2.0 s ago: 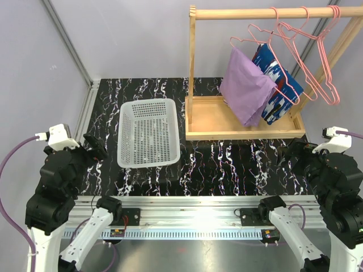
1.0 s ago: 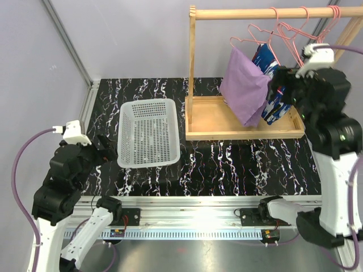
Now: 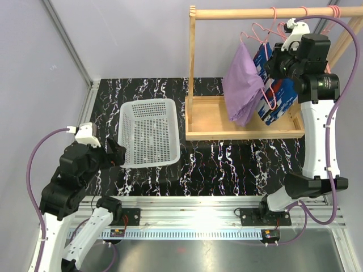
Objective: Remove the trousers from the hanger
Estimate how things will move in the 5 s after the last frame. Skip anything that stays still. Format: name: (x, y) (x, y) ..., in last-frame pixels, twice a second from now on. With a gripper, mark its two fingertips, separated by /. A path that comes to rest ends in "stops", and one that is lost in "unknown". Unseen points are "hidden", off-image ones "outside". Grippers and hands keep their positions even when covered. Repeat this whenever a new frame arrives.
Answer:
purple trousers: (243, 86) (246, 87) (247, 89) (247, 91) (249, 109) (260, 118) (263, 117) (264, 117) (260, 116) stops
pink wire hanger: (260, 60) (262, 60) (265, 57) (268, 60) (275, 81) (285, 88) (291, 88) (293, 90) (288, 85) (287, 84) (283, 82)
robot's left gripper: (103, 151)/(125, 148) (102, 149)/(124, 146) (115, 141)/(135, 142) (136, 129)/(155, 133) (205, 130)/(228, 146) (222, 144)/(239, 163) (237, 147)/(253, 166) (236, 136)/(253, 153) (234, 143)/(249, 162) (233, 143)/(248, 162) (232, 148)/(246, 167)
robot's right gripper: (265, 67)/(267, 66) (263, 68)/(263, 68) (269, 51)/(269, 51) (267, 65)/(267, 65) (272, 88)/(272, 88) (285, 91)/(285, 91) (287, 89)/(287, 89) (288, 94)/(288, 94) (284, 88)/(284, 88) (284, 87)/(284, 87) (281, 85)/(281, 85)

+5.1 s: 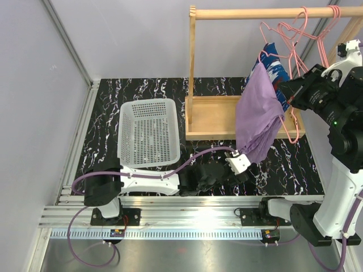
purple trousers: (259, 114) (259, 116) (256, 115) (257, 117) (255, 120) (251, 123) (240, 119) (218, 107) (156, 104) (125, 137) (129, 143)
pink wire hanger: (282, 81) (281, 82) (279, 86) (277, 91) (273, 96) (270, 101) (263, 109) (248, 120) (247, 121) (251, 119) (254, 120)
robot's left gripper: (231, 150)/(244, 169) (232, 140)/(248, 158) (237, 132)/(254, 145) (239, 121)/(259, 136) (242, 113)/(265, 128) (254, 115)/(263, 121) (247, 112)/(248, 112) (201, 75)/(201, 75) (115, 55)/(116, 55) (106, 98)/(106, 97) (134, 96)/(134, 96)
robot's right gripper: (280, 84)/(280, 84) (279, 86)/(279, 86) (277, 90)/(277, 90) (273, 95)/(273, 95) (271, 97)/(271, 97) (269, 101)/(269, 101) (263, 111)/(263, 111) (251, 126)/(251, 126) (251, 127)/(251, 127) (258, 124)/(258, 124) (260, 127)/(260, 127)

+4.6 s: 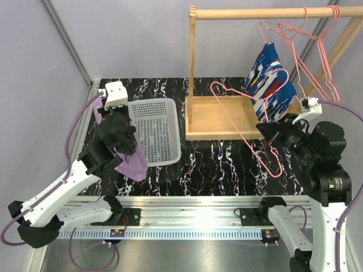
purple trousers: (123, 146) (131, 142) (141, 133) (146, 131) (149, 131) stops
pink wire hanger: (253, 119) (254, 120) (253, 124) (253, 122) (257, 109) (253, 78) (245, 60) (245, 58) (247, 58) (245, 57) (242, 57)
robot's left gripper: (108, 102)/(109, 102) (138, 96)/(138, 96) (150, 91)/(150, 91) (159, 106)/(159, 106) (160, 117)/(163, 116) (140, 87)/(161, 79) (113, 114)/(135, 109) (105, 133)/(128, 131) (102, 140)/(126, 140) (106, 145)/(129, 146) (110, 147)/(132, 149)
robot's right gripper: (259, 125)/(259, 125) (260, 127)/(260, 127) (258, 130)/(258, 130) (258, 129)/(258, 129) (259, 121)/(259, 121) (265, 85)/(265, 85) (247, 60)/(247, 60) (238, 72)/(258, 70) (280, 82)/(309, 85) (281, 74)/(304, 78) (276, 76)/(281, 77)

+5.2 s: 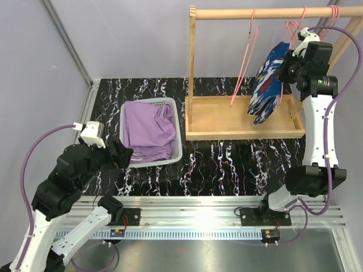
blue patterned trousers: (268, 83) (268, 90) (267, 84) (271, 102) (266, 124) (276, 135) (276, 133) (277, 131) (276, 132) (274, 132) (270, 134)
pink wire hanger: (245, 57) (238, 56) (244, 57) (240, 56) (242, 57) stops
pink wire hanger: (289, 57) (287, 54) (289, 49) (297, 67) (300, 91) (310, 98) (317, 99) (316, 97) (314, 97) (311, 97) (304, 100)
robot's left gripper: (111, 147)/(133, 149) (115, 147)/(137, 149) (121, 135)/(142, 139) (147, 103)/(168, 114) (207, 136)/(227, 161) (231, 156)/(248, 178) (245, 162)/(259, 182) (243, 154)/(257, 172) (241, 156)/(254, 174) (240, 151)/(254, 168) (250, 142)/(266, 156)
robot's right gripper: (277, 73)/(277, 73) (277, 69)/(277, 69) (279, 59)/(279, 59) (281, 81)/(281, 81) (281, 105)/(281, 105) (287, 112)/(287, 112) (288, 113)/(288, 113) (286, 112)/(286, 112) (286, 111)/(286, 111) (282, 110)/(282, 110) (278, 111)/(278, 111)

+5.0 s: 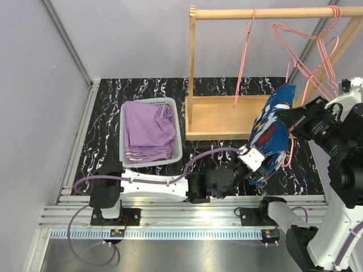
blue patterned trousers: (271, 134) (268, 138) (267, 135) (251, 137) (206, 100) (138, 93) (133, 118) (131, 129) (131, 130) (149, 131) (150, 131)
pink wire hanger: (305, 100) (298, 103) (293, 104) (280, 117) (270, 122) (272, 122) (294, 114) (299, 112) (300, 112) (301, 110) (311, 94)
robot's left gripper: (249, 143)/(266, 157) (261, 129)/(279, 141) (274, 137)/(275, 137) (257, 129)/(257, 130) (222, 88)/(222, 88) (124, 50)/(125, 50) (116, 88)/(116, 88) (113, 99)/(113, 99) (126, 99)/(126, 99) (161, 106)/(162, 106) (155, 112)/(166, 111)
robot's right gripper: (278, 111)/(278, 111) (273, 114)/(273, 114) (271, 115)/(271, 115) (265, 127)/(265, 127) (260, 137)/(260, 137) (263, 140)/(263, 140) (286, 134)/(286, 134) (289, 134)/(289, 134) (289, 134)/(289, 134) (290, 133)/(290, 133) (299, 116)/(299, 116)

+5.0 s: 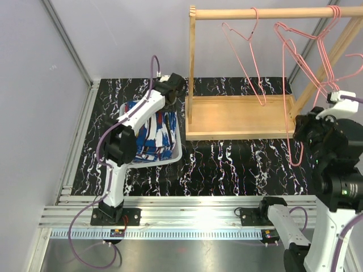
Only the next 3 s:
pink wire hanger: (311, 94) (297, 65) (282, 50) (278, 53) (281, 56) stops
robot's left gripper: (155, 112)/(166, 111) (133, 97)/(155, 92) (91, 135)/(115, 131) (58, 155)/(86, 146) (52, 164)/(80, 156) (51, 164)/(79, 157) (59, 162)/(86, 156)
robot's right gripper: (299, 116)/(299, 116) (292, 81)/(292, 81) (282, 61)/(282, 61) (268, 74)/(278, 73) (285, 103)/(314, 105) (283, 149)/(310, 153) (280, 148)/(306, 152)

